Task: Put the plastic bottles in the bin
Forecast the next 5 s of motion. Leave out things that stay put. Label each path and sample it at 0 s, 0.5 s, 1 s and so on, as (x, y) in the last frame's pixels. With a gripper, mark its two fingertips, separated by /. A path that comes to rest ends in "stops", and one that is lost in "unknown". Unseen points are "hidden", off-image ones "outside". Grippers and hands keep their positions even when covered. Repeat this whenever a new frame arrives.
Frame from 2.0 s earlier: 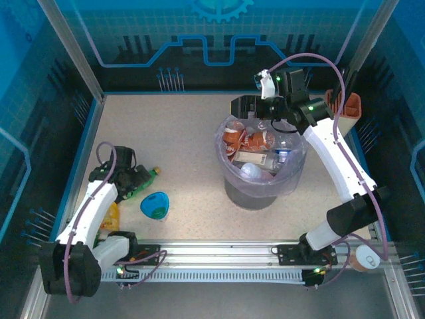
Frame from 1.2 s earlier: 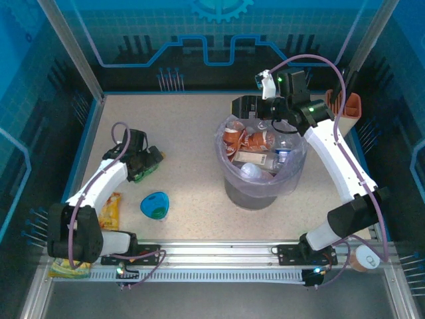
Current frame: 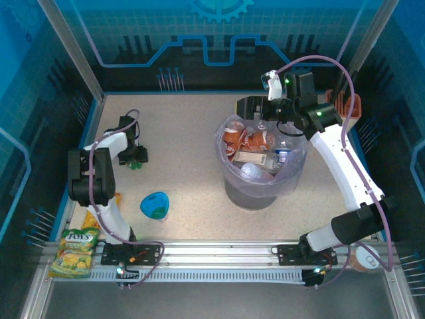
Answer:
green plastic bottle: (135, 155) (139, 136) (187, 120) (205, 112) (212, 109) (219, 102) (277, 101) (278, 104) (265, 105) (263, 110) (268, 118)
robot's left gripper: (129, 162)/(142, 161) (136, 145)/(148, 143) (187, 133)/(196, 134) (207, 126)/(214, 129) (213, 122)/(221, 126) (207, 119)/(223, 126) (209, 127)/(223, 130) (225, 123)/(236, 128) (224, 131)/(235, 135) (223, 129)/(234, 131) (221, 129)/(233, 130)
robot's right gripper: (237, 108)/(255, 108) (239, 107)/(258, 107) (209, 103)/(225, 101) (199, 103)/(211, 104) (201, 101)/(209, 102) (210, 92)/(218, 93) (265, 91)/(279, 89) (271, 97)/(286, 95) (246, 92)/(258, 90) (258, 100)/(271, 101) (263, 97)/(276, 96)

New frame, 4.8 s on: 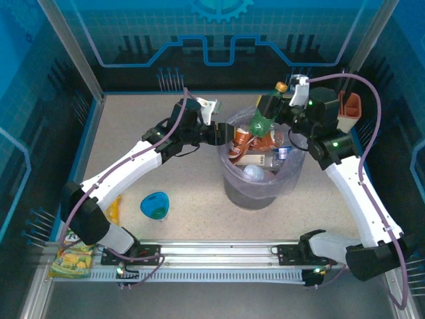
green plastic bottle: (266, 112) (270, 128) (263, 144) (258, 156) (258, 156) (258, 156) (249, 154) (213, 148) (198, 139) stops
gray bin with plastic liner: (261, 156) (261, 156) (261, 156) (260, 156) (260, 156) (260, 156) (250, 154) (208, 149) (190, 143) stops
orange-labelled bottle: (240, 144) (235, 142) (235, 141) (235, 140) (233, 140) (233, 140) (224, 140) (182, 146) (165, 146) stops
orange-labelled bottle: (265, 141) (264, 140) (264, 140) (264, 140) (264, 140) (264, 140) (256, 137) (209, 132) (183, 127) stops
clear bottle with blue label: (284, 150) (284, 150) (284, 150) (284, 150) (284, 150) (284, 150) (275, 146) (228, 132) (200, 119) stops
pale blue clear bottle: (254, 173) (254, 173) (255, 174) (256, 174) (256, 174) (256, 174) (249, 174) (223, 163) (214, 147) (216, 143) (216, 143)
robot's left gripper: (223, 130)/(234, 131) (217, 126)/(229, 127) (217, 127)/(229, 127) (216, 126)/(228, 126) (197, 121)/(215, 121) (164, 121)/(183, 117) (163, 127)/(177, 119) (126, 125)/(137, 112) (116, 135)/(129, 120) (113, 161)/(132, 148) (125, 158)/(145, 150)
robot's right gripper: (260, 98)/(273, 100) (256, 121)/(269, 115) (247, 139)/(265, 126) (251, 144)/(260, 138) (276, 108)/(292, 105) (297, 134)/(318, 144) (276, 148)/(292, 159) (229, 127)/(245, 136) (210, 100)/(227, 108) (265, 109)/(287, 113) (272, 148)/(294, 146)

